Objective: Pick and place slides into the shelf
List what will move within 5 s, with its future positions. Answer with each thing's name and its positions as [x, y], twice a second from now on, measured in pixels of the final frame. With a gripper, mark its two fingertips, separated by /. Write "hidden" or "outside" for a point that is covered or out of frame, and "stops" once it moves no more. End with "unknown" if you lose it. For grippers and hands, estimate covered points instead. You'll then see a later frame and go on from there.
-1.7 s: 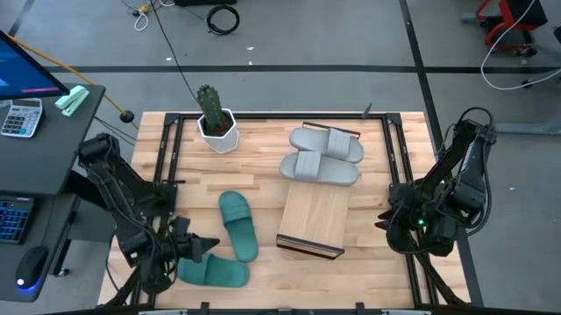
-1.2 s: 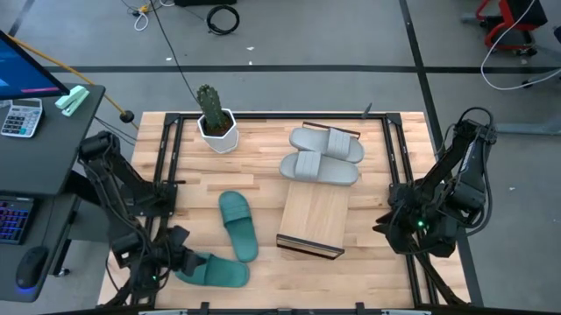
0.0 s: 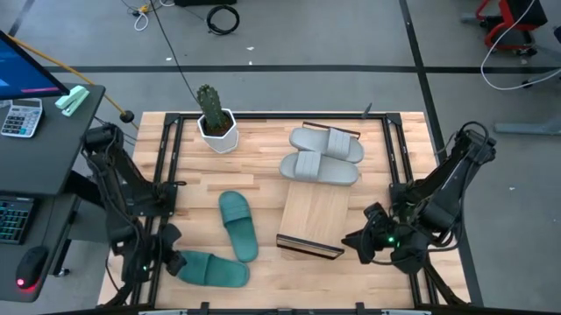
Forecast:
green slide sandal: [211, 270] [211, 270] [210, 270] [216, 269] [220, 270] [234, 254] [223, 233] [221, 214] [231, 201] [241, 189] [249, 184]
robot's left gripper: [181, 261]/[185, 265] [185, 256]/[191, 260] [189, 258]/[194, 262] [199, 255]/[200, 256] [207, 257]/[207, 257] [219, 254]/[219, 255] [206, 227]/[206, 227] [206, 210]/[206, 210] [221, 193]/[221, 194] [233, 183]/[233, 183] [240, 171]/[240, 172]
robot's right gripper: [342, 241]/[346, 237] [338, 240]/[343, 236] [338, 240]/[342, 237] [336, 237]/[341, 234] [336, 236]/[340, 232] [338, 239]/[342, 234] [345, 243]/[349, 237] [346, 236]/[349, 231] [350, 228]/[354, 222] [352, 221]/[356, 214] [352, 220]/[356, 214]

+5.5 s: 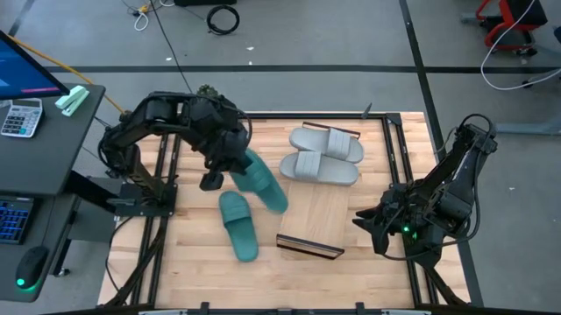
green slide sandal: [258, 179] [261, 177] [265, 174] [267, 181] [274, 182] [285, 185] [297, 188] [303, 196] [309, 198] [312, 201] [316, 204]
robot's left gripper: [247, 171]/[247, 172] [253, 166]/[253, 167] [260, 171]/[260, 171] [260, 185]/[260, 185] [271, 180]/[270, 180] [290, 187]/[290, 187] [303, 196]/[303, 196] [311, 200]/[310, 200] [322, 201]/[321, 201] [323, 204]/[323, 204] [333, 210]/[332, 210]
robot's right gripper: [353, 220]/[356, 213] [353, 220]/[356, 214] [352, 219]/[356, 213] [350, 217]/[354, 211] [349, 219]/[353, 214] [349, 221]/[352, 215] [348, 225]/[351, 219] [353, 241]/[353, 235] [352, 238]/[353, 231] [352, 234]/[352, 227] [348, 229]/[348, 222]

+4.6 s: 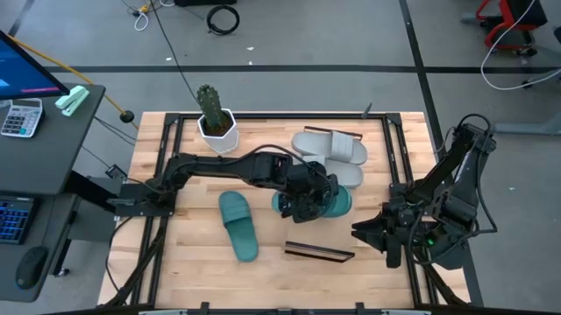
green slide sandal: [312, 201] [316, 205] [317, 206] [318, 206] [319, 204] [319, 203] [319, 203] [320, 203] [322, 203] [325, 203] [329, 202]
robot's left gripper: [325, 205]/[324, 206] [336, 209]/[334, 210] [341, 208]/[340, 210] [348, 186]/[342, 192] [315, 179]/[314, 187] [276, 193]/[277, 197] [269, 218]/[270, 221] [269, 218]/[269, 219] [280, 217]/[280, 218] [284, 214]/[284, 215] [290, 214]/[291, 215]

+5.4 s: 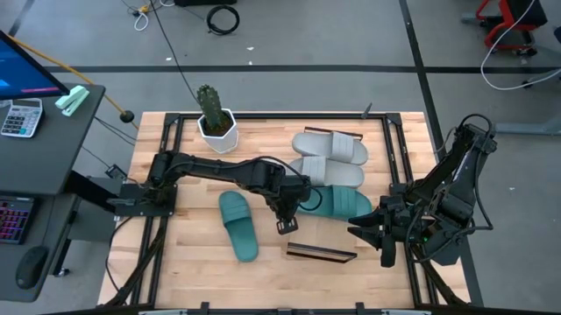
robot's left gripper: [291, 214]/[291, 215] [280, 211]/[282, 216] [257, 205]/[259, 212] [240, 215]/[243, 220] [233, 233]/[236, 236] [229, 239]/[233, 243] [232, 241]/[236, 245] [244, 230]/[247, 236] [222, 223]/[227, 234] [222, 217]/[226, 227] [226, 217]/[230, 227]
robot's right gripper: [348, 229]/[349, 221] [348, 230]/[348, 222] [348, 230]/[349, 222] [348, 227]/[349, 218] [340, 220]/[342, 213] [335, 235]/[335, 226] [330, 230]/[330, 220] [330, 230]/[330, 220] [330, 231]/[330, 222] [327, 226]/[328, 217] [326, 224]/[327, 216]

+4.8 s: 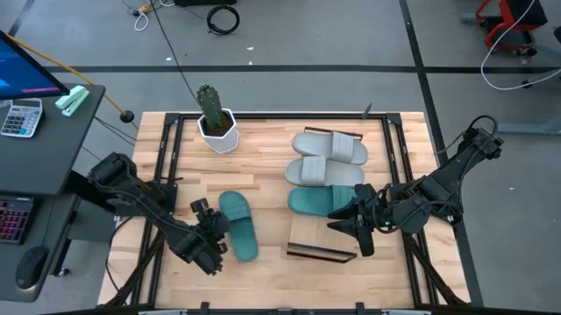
green slide sandal: [238, 226] [238, 226] [238, 226] [238, 227] [238, 231] [237, 236] [237, 239] [238, 238] [252, 235] [273, 227] [282, 221]
robot's left gripper: [220, 214]/[224, 223] [224, 215]/[229, 226] [226, 213]/[230, 223] [227, 210]/[232, 220] [228, 212]/[229, 215] [232, 214]/[233, 215] [229, 211]/[229, 212] [229, 215]/[230, 215] [240, 219]/[240, 219] [271, 218]/[272, 218] [268, 218]/[269, 218]
robot's right gripper: [327, 225]/[328, 217] [325, 221]/[326, 213] [324, 220]/[325, 212] [324, 219]/[325, 212] [324, 219]/[325, 211] [324, 219]/[325, 212] [327, 224]/[327, 216] [339, 231]/[340, 223] [352, 240]/[352, 231] [384, 267]/[381, 256] [401, 255]/[396, 244]

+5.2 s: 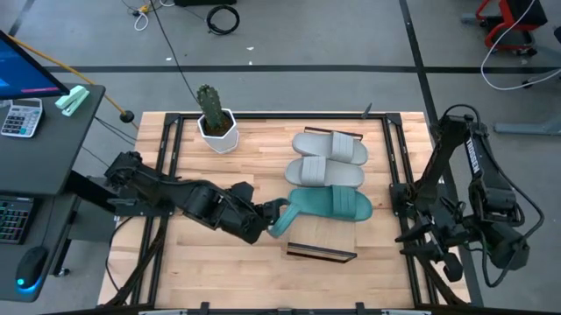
green slide sandal: [330, 202] [330, 202] [330, 202] [332, 200] [332, 199] [333, 199] [336, 198] [339, 198] stops
green slide sandal: [282, 219] [295, 226] [296, 220] [299, 217] [300, 214] [302, 214] [307, 215] [312, 215] [317, 212] [320, 206] [322, 199]
wooden shelf with black frame: [326, 197] [326, 197] [326, 197] [327, 195] [328, 194] [329, 194] [332, 193] [335, 192] stops
robot's left gripper: [269, 218]/[270, 218] [280, 225]/[281, 225] [278, 219]/[278, 219] [281, 217]/[282, 217] [282, 214]/[283, 214] [283, 212]/[284, 212] [294, 216]/[295, 216] [297, 218]/[298, 218] [296, 209]/[297, 209] [303, 212]/[304, 212] [309, 204]/[310, 204]
robot's right gripper: [400, 252]/[395, 241] [399, 250]/[395, 239] [399, 250]/[394, 239] [398, 249]/[394, 238] [398, 248]/[394, 237] [392, 241]/[389, 231] [389, 238]/[386, 228] stops

